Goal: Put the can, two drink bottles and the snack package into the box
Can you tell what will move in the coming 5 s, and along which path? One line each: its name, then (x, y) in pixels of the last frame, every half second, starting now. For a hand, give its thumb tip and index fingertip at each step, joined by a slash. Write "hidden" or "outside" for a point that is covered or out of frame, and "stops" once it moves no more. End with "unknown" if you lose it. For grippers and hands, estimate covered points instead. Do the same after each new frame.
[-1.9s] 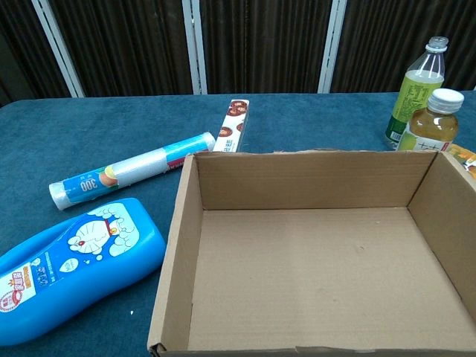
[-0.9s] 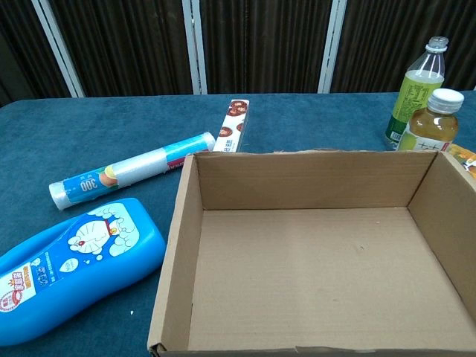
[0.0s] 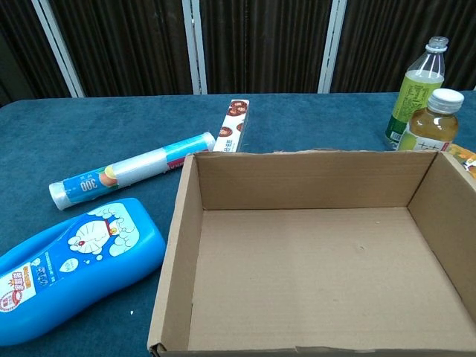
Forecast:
green Pringles can: hidden hidden (475, 170) (463, 79) (392, 76) (322, 236) (294, 313) stops
right robot hand: outside outside outside outside outside (346, 39)/(360, 4) outside outside (437, 97)/(424, 76) (415, 117)/(404, 94) (414, 130)/(408, 115)

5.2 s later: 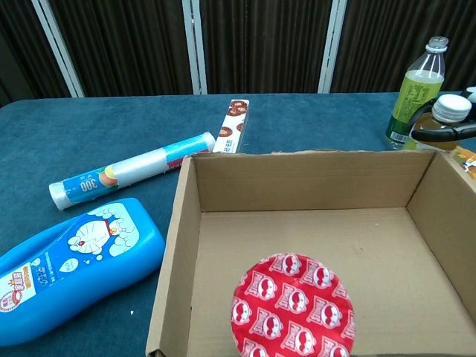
green Pringles can: (293, 312) (289, 317) (289, 317) (288, 316) (284, 315) (274, 322) stops
amber tea bottle with white label: (429, 145) (421, 143) (391, 101) (381, 79) (404, 209) (425, 296) stops
clear bottle with green label: (416, 97) (416, 97) (416, 97) (416, 97) (416, 97) (416, 97) (416, 97) (416, 97) (416, 97) (406, 96) (399, 94)
open cardboard box: (326, 258) (328, 263) (329, 263) (329, 263) (329, 263) (331, 266) stops
right robot hand: (414, 135)/(410, 123) (408, 123)/(413, 112) (388, 76)/(392, 65) outside (414, 16)/(418, 28) (408, 46)/(428, 22) outside (467, 49)/(475, 30) (424, 83)/(439, 57) (391, 94)/(411, 74) (388, 75)/(402, 65)

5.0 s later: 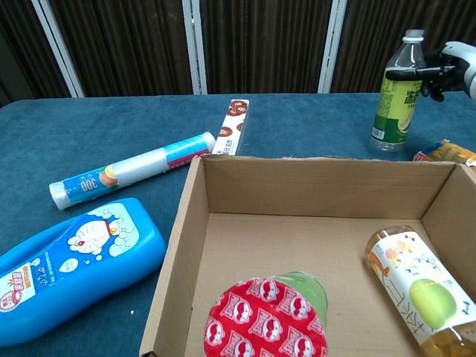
clear bottle with green label: (399, 94) (365, 52) (332, 41) (373, 91) (259, 233) (286, 226) (284, 220) (286, 229) (286, 236) stops
right robot hand: (388, 75)/(402, 65) (356, 30)/(370, 22) (324, 0)/(342, 2) (390, 13)/(407, 9) (402, 57)/(389, 23) (453, 45)/(466, 14) (465, 111)/(461, 74) (429, 153)/(425, 95) (436, 162)/(422, 111) (451, 168)/(430, 127) (455, 171)/(432, 145)

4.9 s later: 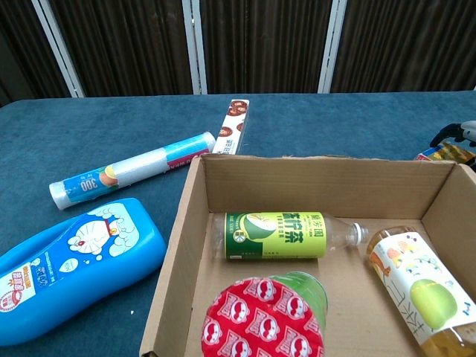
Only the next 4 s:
clear bottle with green label: (286, 236) (286, 236) (286, 236) (286, 236) (286, 236) (286, 236) (286, 230) (283, 216) (283, 216)
orange snack package: (456, 165) (456, 168) (447, 156) (426, 110) (432, 84) (417, 170) (358, 259) (339, 273) (339, 273)
right robot hand: (456, 171)/(431, 145) (453, 171)/(436, 147) (426, 156)/(424, 129) (394, 104)/(395, 73) (394, 72)/(393, 33) (371, 153)/(367, 105) (359, 158)/(356, 59) (405, 81)/(430, 1) outside

